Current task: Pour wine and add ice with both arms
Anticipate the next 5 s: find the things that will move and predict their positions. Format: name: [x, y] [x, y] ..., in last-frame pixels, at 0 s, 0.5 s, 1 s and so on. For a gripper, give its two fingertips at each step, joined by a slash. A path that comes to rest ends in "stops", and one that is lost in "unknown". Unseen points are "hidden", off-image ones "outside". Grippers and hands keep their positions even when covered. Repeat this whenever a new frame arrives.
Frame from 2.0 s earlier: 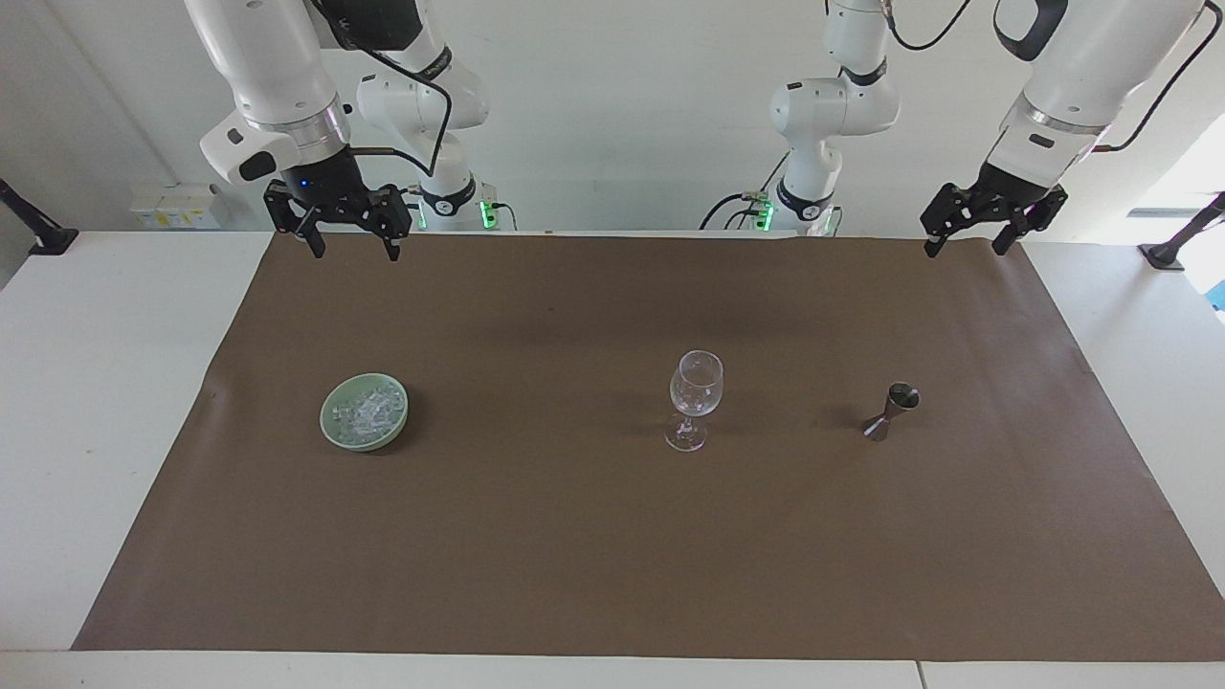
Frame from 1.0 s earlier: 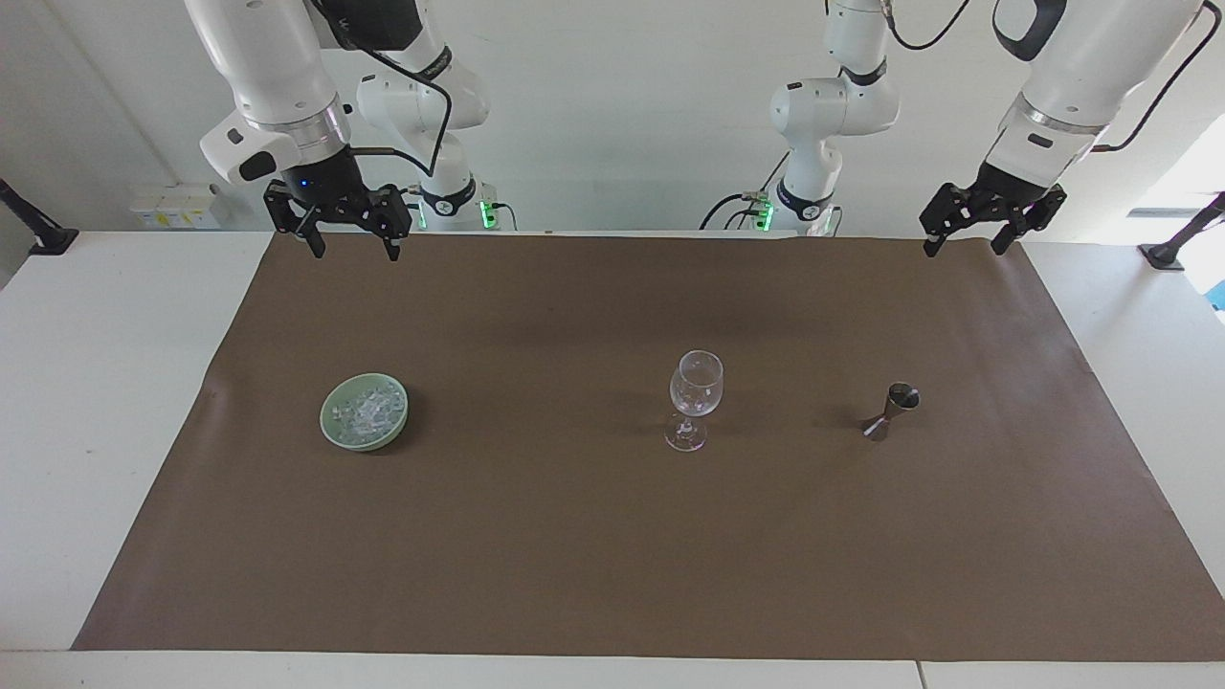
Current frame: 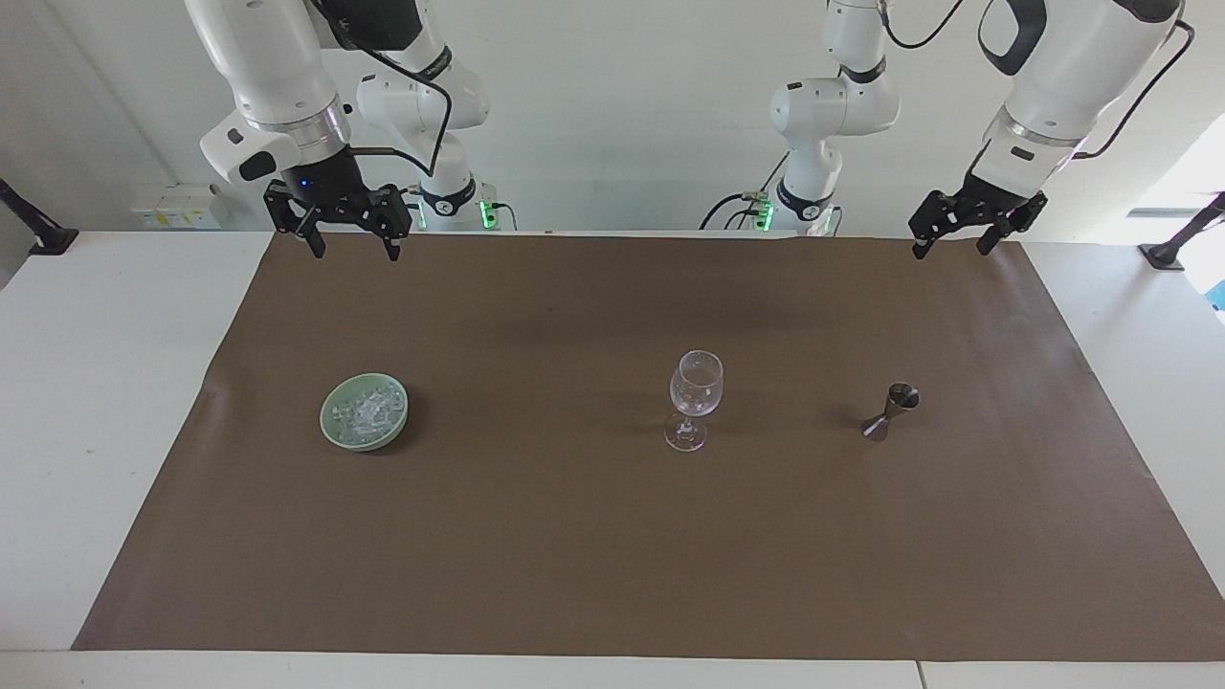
robot's left gripper: [923, 252]/[983, 248] [921, 254]/[979, 247] [927, 256]/[980, 243] [921, 268]/[957, 241] [930, 284]/[946, 245] [938, 299]/[939, 254] [938, 308]/[928, 260] [934, 330]/[915, 281] [945, 348]/[910, 303] [959, 354]/[915, 316] [970, 367]/[919, 334]

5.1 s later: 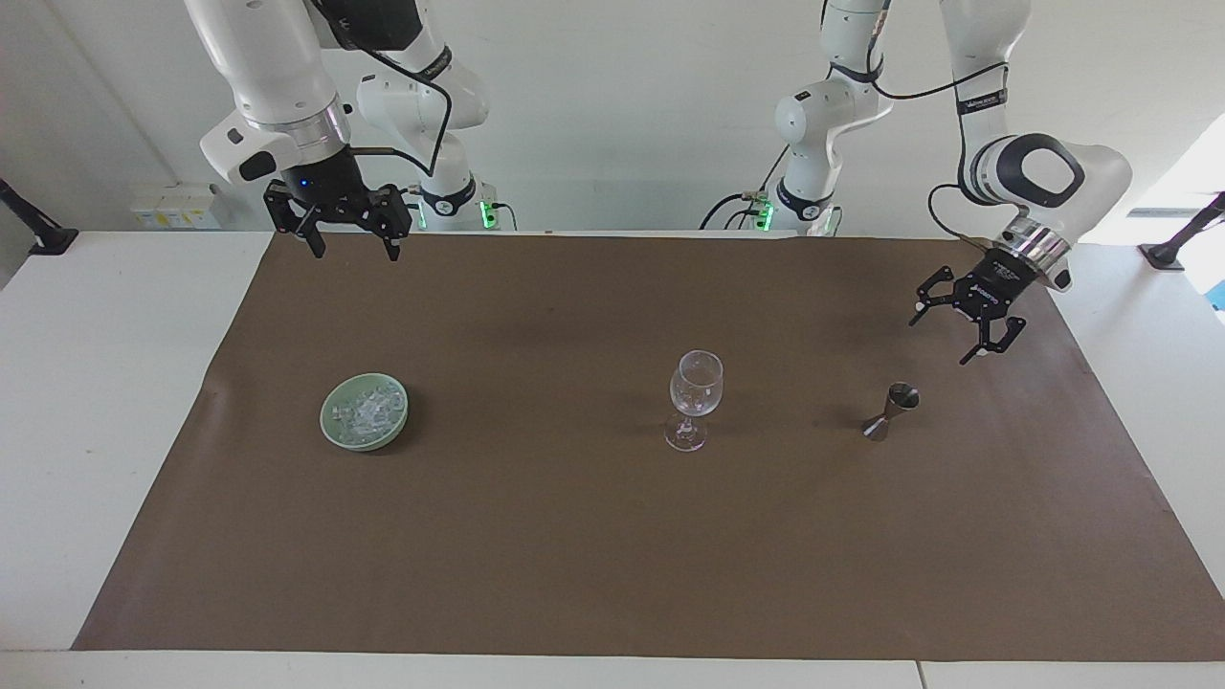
robot's left gripper: [968, 370]/[916, 339] [950, 384]/[898, 358] [933, 397]/[881, 373] [922, 407]/[870, 384] [924, 415]/[870, 391] [923, 417]/[870, 394] [922, 421]/[869, 397] [919, 427]/[865, 403] [914, 431]/[861, 407] [911, 433]/[867, 413] [908, 434]/[871, 418]

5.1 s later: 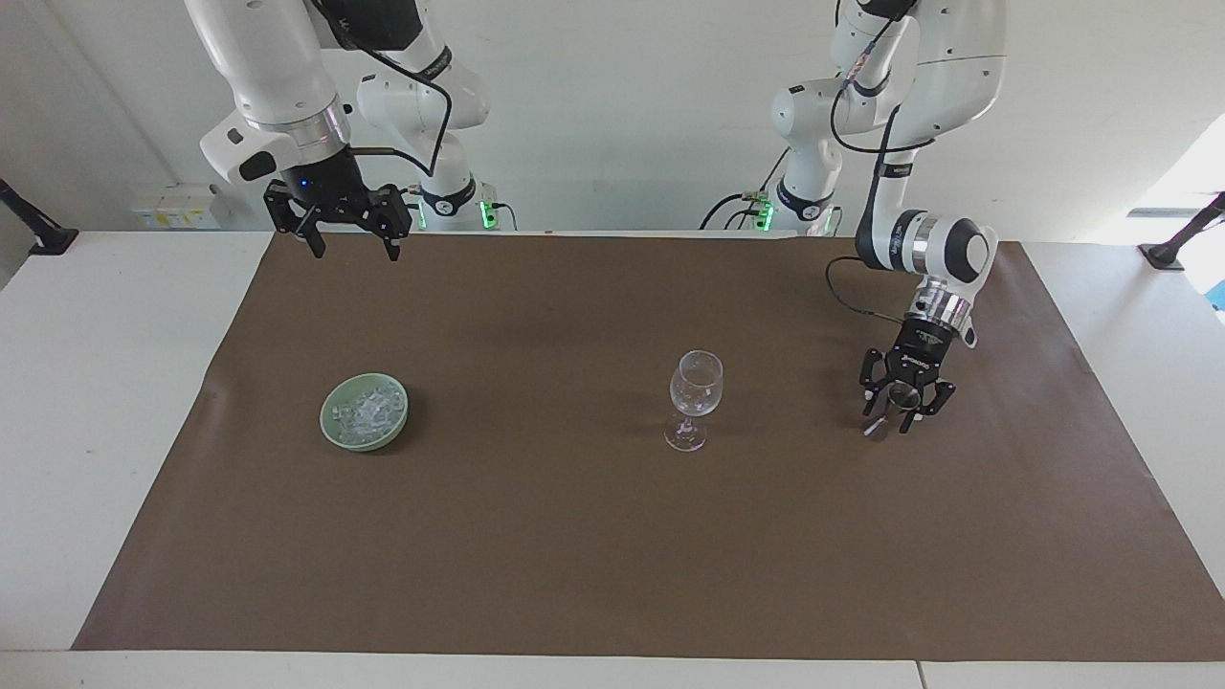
metal jigger: [890, 411] [890, 411] [890, 411] [890, 411] [893, 413] [897, 416] [888, 416] [874, 412] [855, 398] [828, 386] [785, 369]
robot's left gripper: [907, 434]/[872, 418] [906, 434]/[873, 419] [908, 433]/[881, 421] [906, 433]/[882, 422] [901, 432]/[886, 425] [903, 433]/[890, 428] [906, 438]/[893, 432] [883, 434]/[869, 428] [854, 413]/[840, 407] [824, 400]/[810, 393] [787, 391]/[773, 385]

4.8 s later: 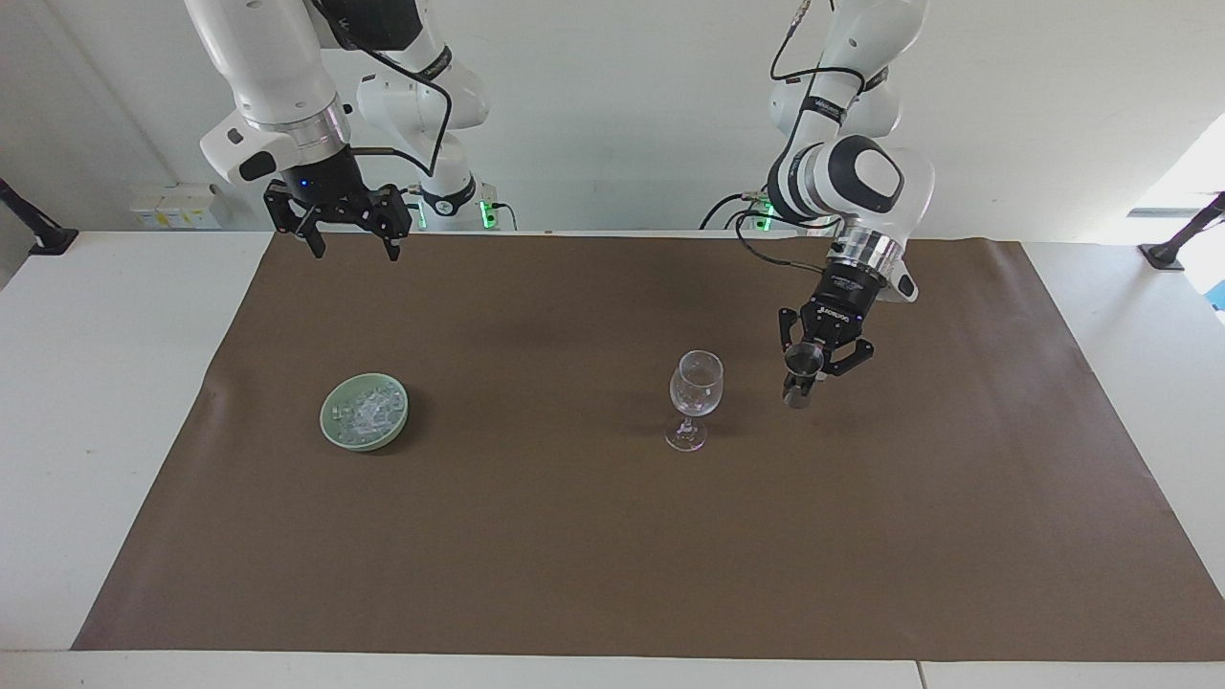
metal jigger: [802, 373] [768, 365] [760, 364] [746, 364] [750, 369] [745, 370] [743, 369] [741, 369] [741, 371] [749, 373] [752, 377]
robot's left gripper: [809, 396]/[795, 390] [772, 386]/[758, 380] [751, 384]/[738, 377] [751, 387]/[739, 381] [756, 392]/[744, 387] [750, 391]/[739, 386] [752, 392]/[742, 387] [748, 389]/[740, 385] [747, 390]/[740, 387] [755, 391]/[748, 388] [759, 396]/[753, 393]

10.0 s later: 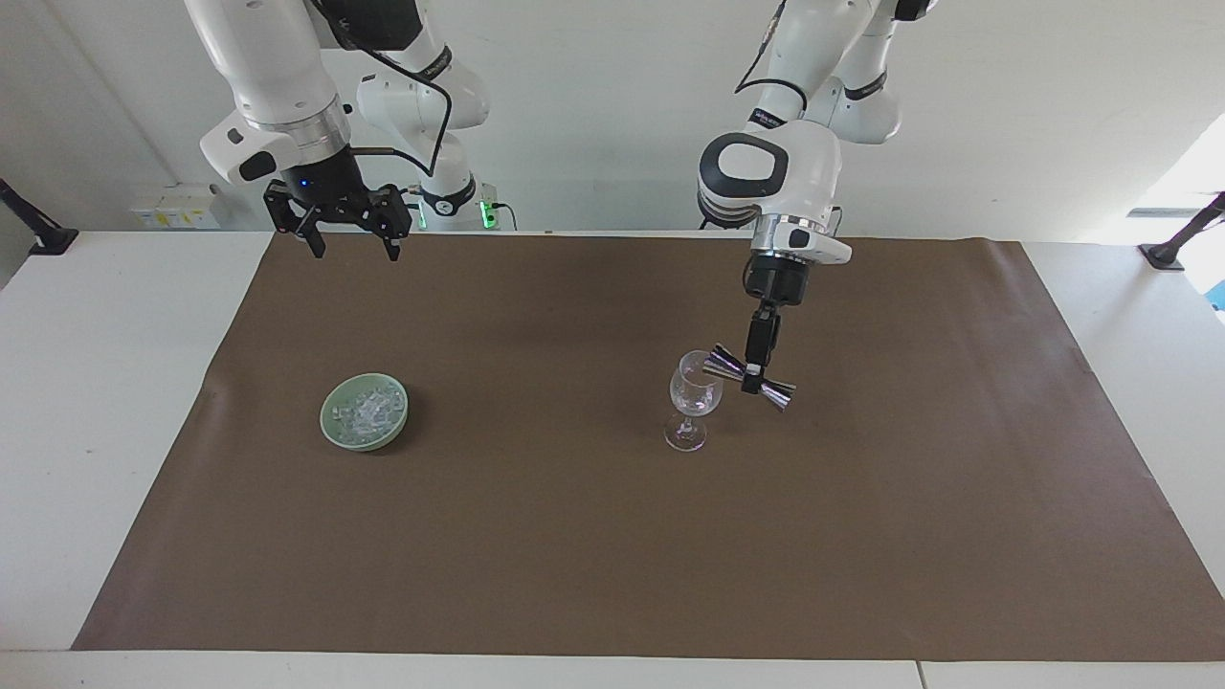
metal jigger: [748, 377] [748, 377] [755, 380] [758, 381] [759, 381] [770, 384] [801, 391] [838, 402] [897, 421] [918, 425] [927, 420]
robot's left gripper: [754, 394]/[755, 394] [755, 395]/[756, 395] [762, 396]/[761, 395] [768, 400]/[763, 398] [769, 401]/[760, 399] [780, 403]/[767, 400] [828, 416]/[813, 413] [883, 429]/[866, 426] [914, 442]/[897, 439] [930, 444]/[914, 440] [931, 440]/[917, 434]
robot's right gripper: [323, 251]/[392, 254] [323, 251]/[392, 254] [330, 252]/[398, 253] [323, 252]/[390, 253] [320, 252]/[388, 254] [320, 250]/[389, 253] [320, 250]/[389, 253] [319, 250]/[388, 253] [306, 284]/[373, 288] [315, 345]/[377, 349] [335, 395]/[391, 400]

